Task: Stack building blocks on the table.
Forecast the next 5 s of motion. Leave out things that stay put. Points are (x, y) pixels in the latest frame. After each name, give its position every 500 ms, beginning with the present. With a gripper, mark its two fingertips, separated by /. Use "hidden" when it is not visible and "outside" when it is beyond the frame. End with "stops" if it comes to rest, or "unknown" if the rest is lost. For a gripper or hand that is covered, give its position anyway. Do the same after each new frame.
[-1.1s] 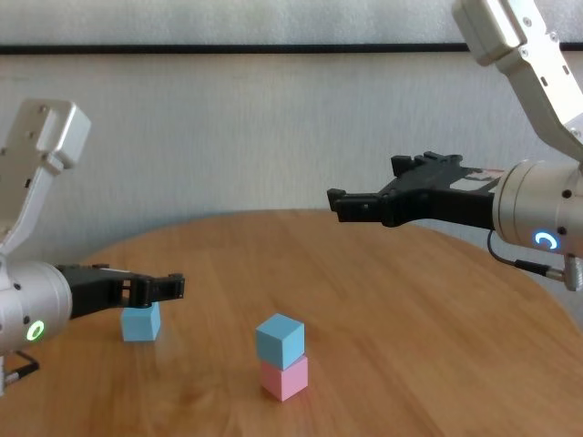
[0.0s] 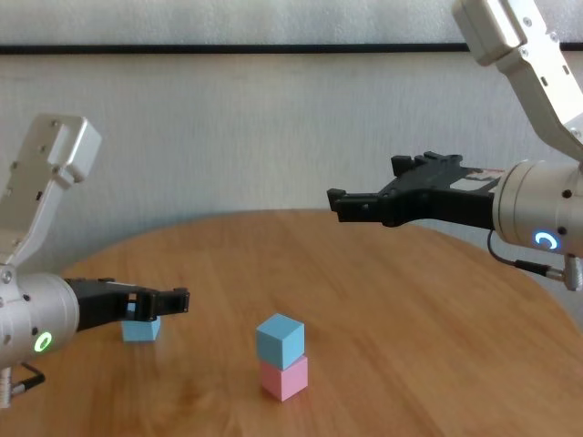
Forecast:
light blue cube: (141, 320) (141, 320) (141, 320) (141, 320) (141, 320) (141, 320) (141, 320) (141, 320) (146, 312) (165, 269) (238, 257)
robot's left gripper: (106, 277)/(173, 288) (109, 285)/(175, 296) (110, 288)/(175, 299) (108, 292)/(173, 301) (105, 295)/(170, 305) (103, 297)/(169, 307) (107, 297)/(166, 306) (117, 298)/(157, 304) (126, 293)/(153, 298) (142, 251)/(167, 258) (221, 221)/(244, 231)

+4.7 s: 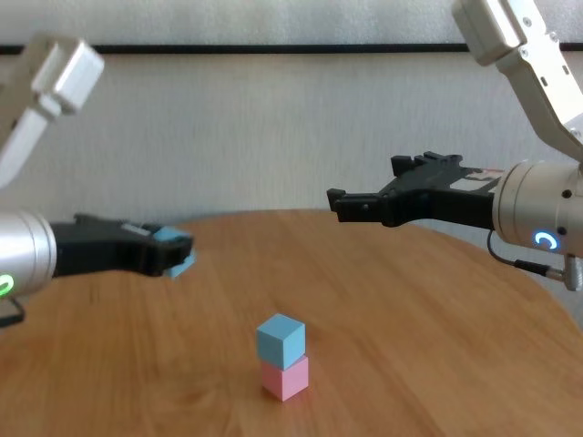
light blue cube: (172, 252) (282, 259) (279, 297) (282, 308) (283, 310) (283, 308) (281, 307) (280, 308) stops
robot's left gripper: (166, 231)/(191, 240) (252, 228)/(275, 241) (276, 261)/(298, 277) (279, 274)/(300, 290) (279, 278)/(300, 294) (278, 277)/(299, 293) (276, 275)/(297, 291) (275, 274)/(299, 291) (272, 269)/(308, 296) (264, 241)/(316, 273) (219, 175)/(280, 196)

